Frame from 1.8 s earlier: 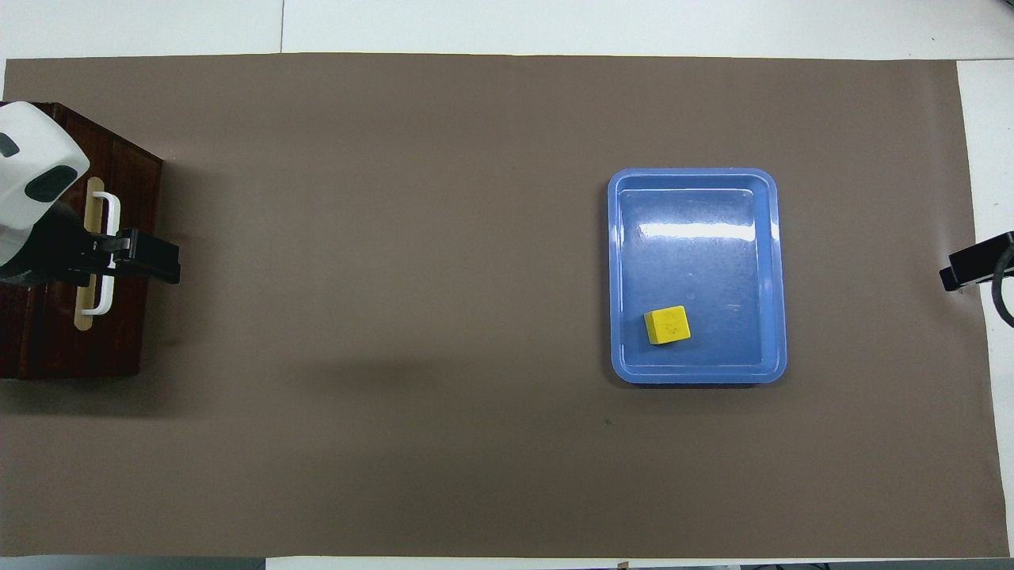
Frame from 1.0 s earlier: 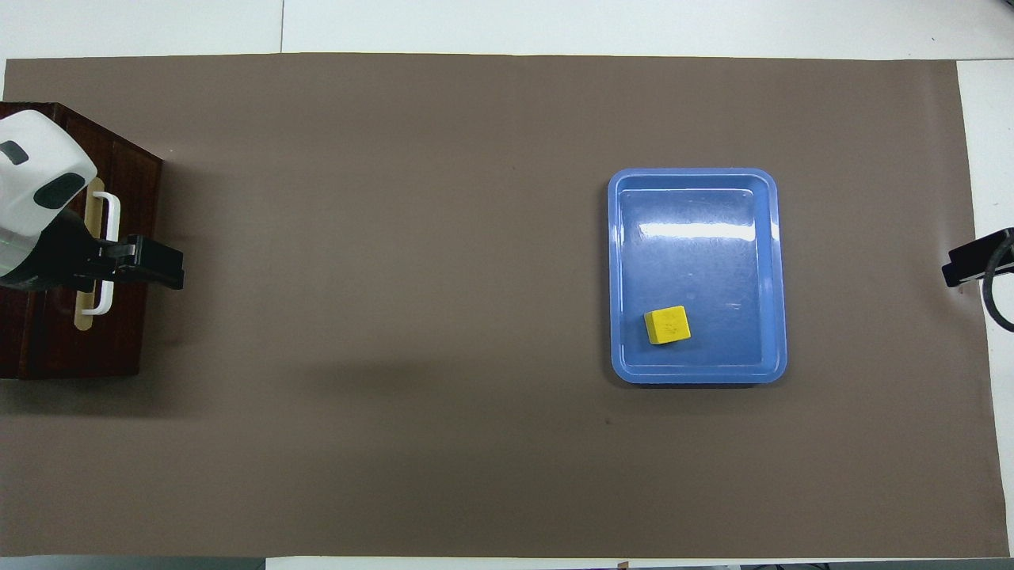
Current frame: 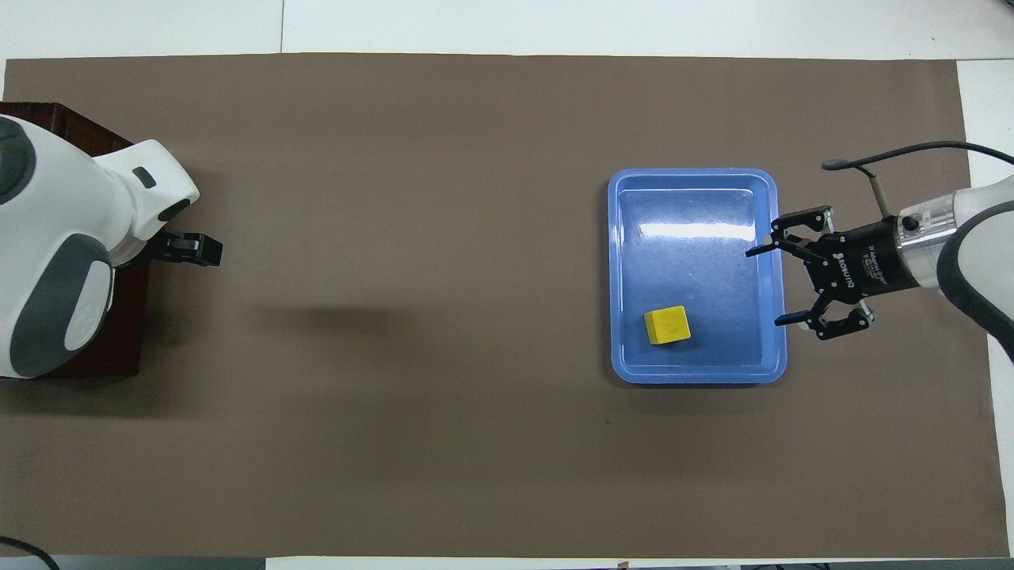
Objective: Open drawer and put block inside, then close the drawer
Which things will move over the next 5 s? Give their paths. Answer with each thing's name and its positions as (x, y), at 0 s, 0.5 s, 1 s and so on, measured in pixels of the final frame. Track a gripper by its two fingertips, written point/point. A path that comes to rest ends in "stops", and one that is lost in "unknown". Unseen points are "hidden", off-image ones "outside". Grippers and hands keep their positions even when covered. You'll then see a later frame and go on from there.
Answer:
yellow block: (667, 325) (667, 325) (667, 325) (667, 325) (667, 325) (667, 325) (669, 321) (656, 265) (609, 236) (561, 234) (486, 237)
wooden drawer with white handle: (67, 249) (67, 249) (67, 249) (67, 249) (67, 249) (74, 249) (96, 247) (106, 247) stops
robot's left gripper: (196, 256)/(117, 246) (198, 249)/(126, 236) (171, 246)/(96, 237) (148, 245)/(71, 237) (164, 251)/(90, 243) (197, 254)/(126, 242) (235, 261)/(168, 244) (253, 265)/(187, 246) (251, 263)/(182, 244) (277, 240)/(199, 238) (333, 211)/(275, 265)
robot's right gripper: (777, 317)/(749, 255) (721, 325)/(709, 264) (695, 331)/(683, 274) (686, 340)/(673, 284) (684, 352)/(670, 296) (683, 351)/(669, 298) (677, 336)/(668, 304) (679, 286)/(672, 249) (613, 251)/(606, 209) (572, 255)/(566, 212) (494, 259)/(492, 215)

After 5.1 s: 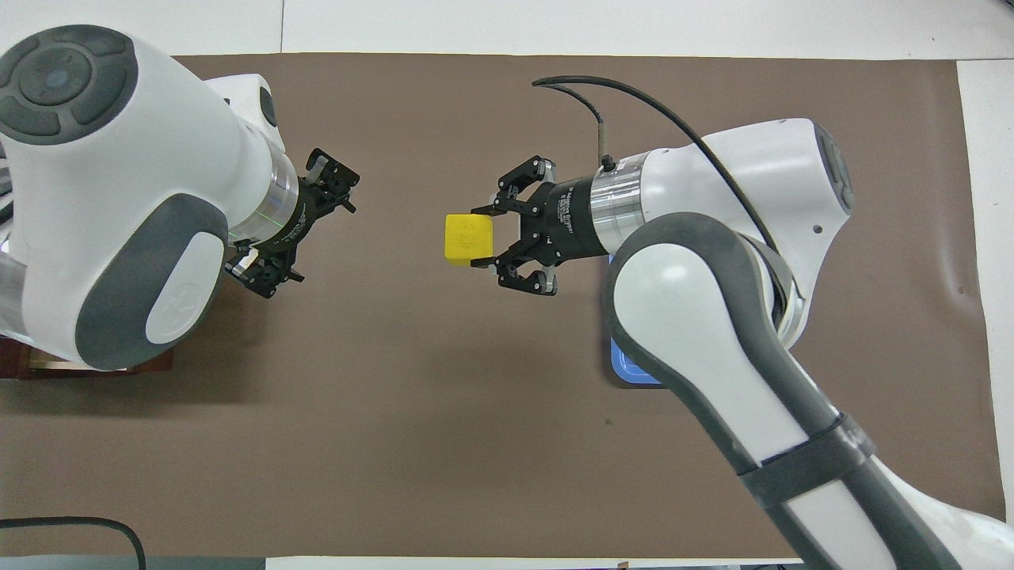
yellow block: (469, 238) (424, 241) (406, 240) (398, 238) (400, 233) (402, 230) (402, 230) (402, 230) (402, 225) (380, 219) (261, 186)
robot's left gripper: (341, 207)/(291, 269) (330, 188)/(322, 265) (362, 200)/(365, 274) (371, 195)/(374, 269) (376, 210)/(377, 257) (376, 212)/(378, 255) (376, 211)/(377, 254) (376, 211)/(377, 254) (377, 205)/(379, 249) (362, 204)/(362, 247) (243, 165)/(239, 209)
robot's right gripper: (478, 261)/(477, 217) (428, 266)/(431, 222) (407, 257)/(411, 211) (399, 262)/(403, 216) (402, 255)/(407, 210) (403, 254)/(407, 209) (402, 253)/(407, 208) (402, 253)/(407, 208) (401, 275)/(408, 196) (410, 273)/(418, 195) (578, 215)/(588, 139)

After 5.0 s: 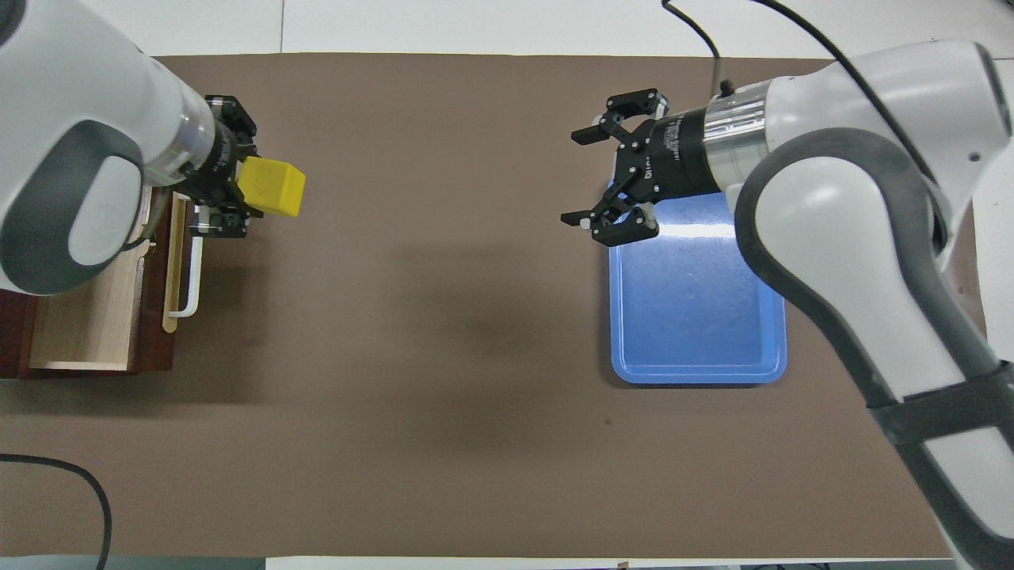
yellow block: (272, 187) (123, 182) (120, 203) (114, 214) (115, 227) (118, 236) (119, 239) (122, 238) (122, 238) (122, 238) hidden
robot's left gripper: (254, 167)/(251, 211) (107, 162)/(101, 205) (108, 184)/(102, 223) (99, 193)/(94, 231) (106, 207)/(102, 245) (109, 219)/(105, 256) (112, 220)/(108, 257) (107, 199)/(100, 263) (138, 153)/(125, 228) (208, 207)/(198, 272) (167, 210)/(162, 274)
robot's right gripper: (568, 216)/(578, 141) (709, 233)/(700, 153) (831, 270)/(779, 207) (958, 261)/(876, 243) outside/(950, 265) outside/(939, 273) outside/(938, 272) outside/(930, 265) stops

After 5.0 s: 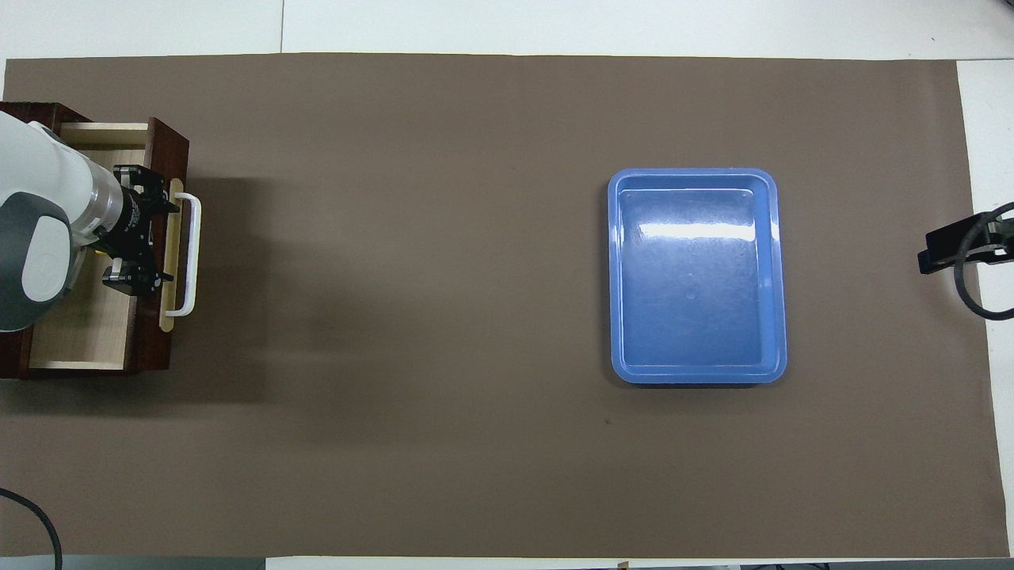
wooden drawer with white handle: (108, 247) (90, 248) (71, 249) (62, 249) stops
robot's left gripper: (165, 210)/(160, 274) (134, 209)/(130, 273) (89, 215)/(83, 280) (69, 219)/(63, 284) (58, 197)/(54, 265) (60, 141)/(55, 217) (112, 155)/(64, 219) (177, 226)/(92, 252) (147, 252)/(58, 258) (148, 253)/(59, 259) (136, 248)/(47, 256)

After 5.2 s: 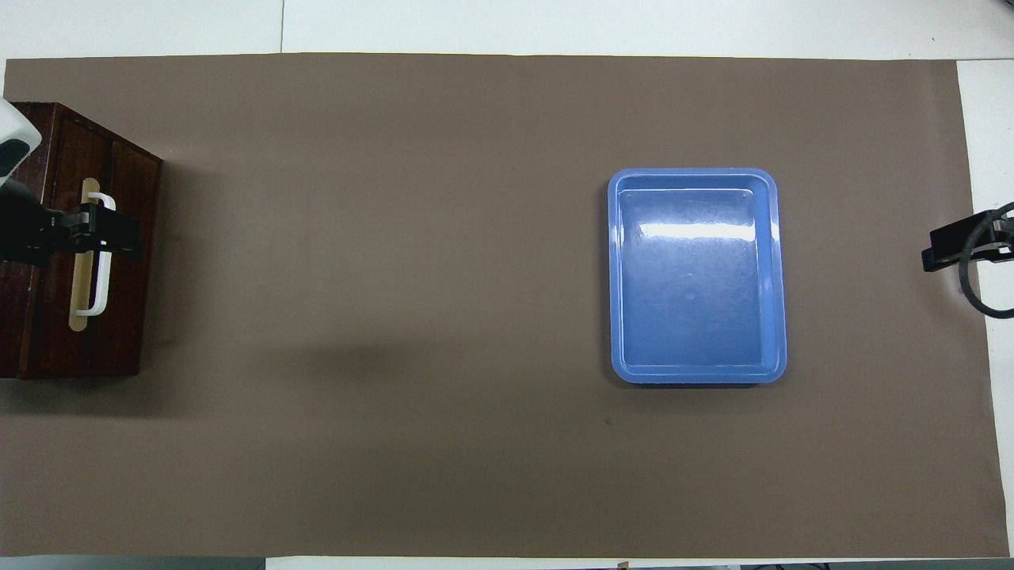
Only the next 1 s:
robot's left gripper: (130, 247)/(41, 256) (106, 245)/(17, 256) (121, 246)/(34, 256)

